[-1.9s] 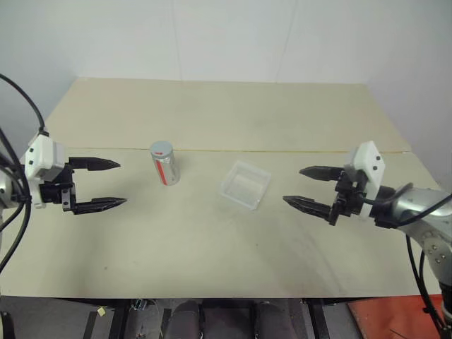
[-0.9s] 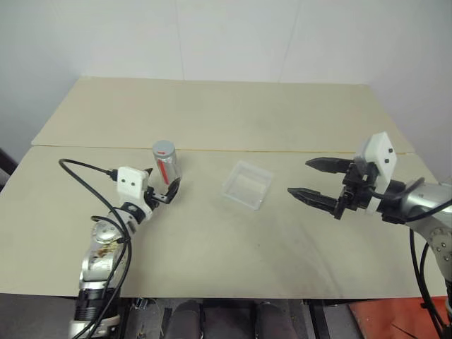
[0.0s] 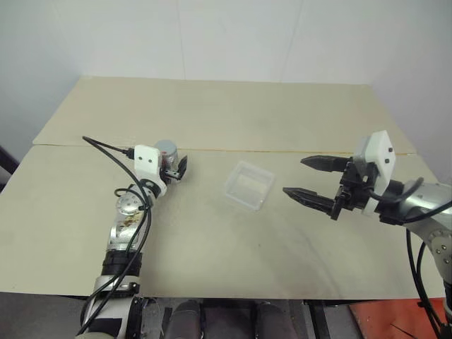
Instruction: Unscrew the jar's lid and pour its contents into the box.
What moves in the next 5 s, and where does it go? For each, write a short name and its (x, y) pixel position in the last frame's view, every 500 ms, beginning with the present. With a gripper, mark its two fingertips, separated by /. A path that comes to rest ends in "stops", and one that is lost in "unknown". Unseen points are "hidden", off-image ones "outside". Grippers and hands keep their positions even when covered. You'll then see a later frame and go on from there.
silver jar with red stripe: (167, 165) (167, 165) (169, 159) (183, 159) (195, 159) (195, 159) (198, 165) (183, 176) (171, 170) (181, 163) (183, 161)
gray lid with red mark: (163, 148) (163, 148) (163, 140) (178, 138) (191, 138) (191, 138) (192, 145) (178, 156) (167, 150) (177, 143) (179, 140)
left gripper: (158, 150)/(187, 155) (160, 148)/(182, 152) (175, 141)/(188, 151) (198, 144)/(206, 159) (211, 146)/(217, 163) (212, 147)/(218, 164) (214, 156)/(218, 175) (206, 165)/(205, 189) (197, 158)/(195, 179) (203, 148)/(204, 167) (204, 146)/(206, 164)
right gripper: (300, 161)/(282, 189) (299, 162)/(281, 190) (278, 147)/(260, 176) (225, 126)/(205, 154) (195, 118)/(175, 143) (193, 125)/(177, 145) (191, 133)/(180, 155) (189, 139)/(192, 167) (211, 119)/(201, 145) (193, 121)/(170, 145) (181, 127)/(162, 146)

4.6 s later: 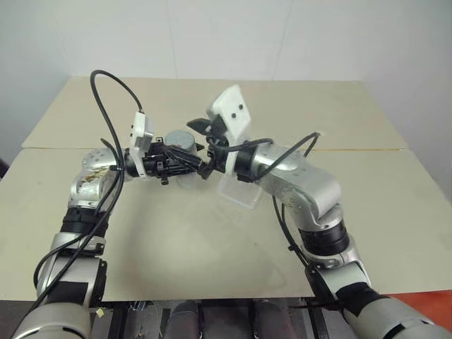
silver jar with red stripe: (184, 162) (183, 160) (181, 176) (177, 182) (174, 170) (176, 168) (174, 167) (171, 167) (168, 167) (171, 166) (174, 165)
gray lid with red mark: (180, 142) (179, 140) (178, 156) (174, 162) (170, 150) (173, 148) (170, 147) (167, 147) (164, 147) (168, 146) (170, 145)
left gripper: (205, 147)/(206, 165) (204, 145)/(206, 163) (205, 164)/(205, 185) (203, 171)/(202, 192) (195, 156)/(198, 173) (197, 153)/(200, 170) (195, 152)/(198, 169) (192, 152)/(196, 169) (190, 152)/(193, 169) (193, 151)/(197, 167) (195, 150)/(198, 167)
right gripper: (186, 124)/(162, 147) (180, 128)/(162, 145) (172, 143)/(166, 166) (171, 145)/(169, 170) (201, 109)/(177, 135) (180, 120)/(156, 146) (182, 126)/(160, 152) (194, 127)/(172, 153) (206, 129)/(185, 154) (195, 125)/(174, 151) (191, 127)/(169, 153)

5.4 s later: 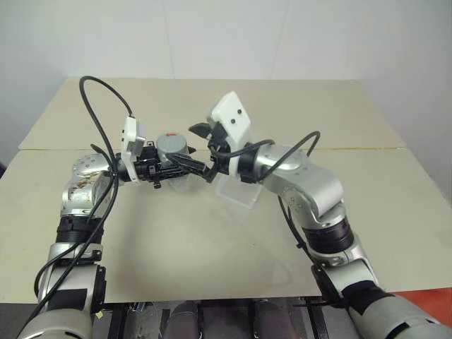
silver jar with red stripe: (175, 165) (172, 165) (170, 165) (172, 166) (173, 167) (173, 167) (172, 168) (172, 192) (169, 172) (180, 153) (197, 140)
gray lid with red mark: (172, 144) (169, 145) (166, 145) (168, 147) (169, 147) (168, 147) (167, 148) (176, 125) (245, 132) (285, 178) (293, 190)
left gripper: (196, 150)/(200, 167) (194, 151)/(198, 167) (192, 151)/(196, 168) (194, 152)/(197, 169) (194, 153)/(198, 169) (194, 153)/(198, 169) (193, 154)/(197, 171) (195, 180)/(195, 197) (192, 159)/(194, 176) (200, 139)/(205, 156) (212, 130)/(220, 146)
right gripper: (188, 129)/(165, 155) (205, 126)/(182, 150) (211, 120)/(189, 145) (187, 124)/(165, 147) (174, 130)/(152, 154) (167, 131)/(148, 153) (166, 133)/(150, 153) (175, 107)/(159, 127) (247, 119)/(229, 131) (288, 168)/(272, 172) (309, 170)/(286, 176)

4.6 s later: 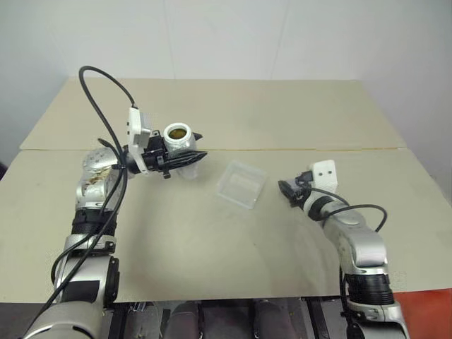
silver jar with red stripe: (182, 150) (201, 137) (226, 134) (253, 137) (255, 145) (226, 114) (196, 128) (188, 161) (186, 165) stops
gray lid with red mark: (291, 189) (293, 190) (299, 191) (302, 192) (302, 192) (299, 191) stops
left gripper: (203, 136)/(208, 153) (215, 128)/(223, 144) (242, 132)/(249, 134) (269, 142)/(276, 142) (271, 150)/(278, 150) (238, 106)/(249, 100) (193, 120)/(213, 125) (184, 148)/(204, 151) (182, 153)/(210, 162) (172, 161)/(200, 172) (159, 176)/(177, 201)
right gripper: (294, 179)/(278, 182) (313, 167)/(288, 175) (297, 167)/(281, 178) (300, 162)/(285, 174) (296, 165)/(281, 177) (294, 165)/(279, 177) (290, 150)/(273, 172) (289, 150)/(271, 172) (288, 150)/(270, 172) (285, 150)/(268, 173) (285, 162)/(268, 185)

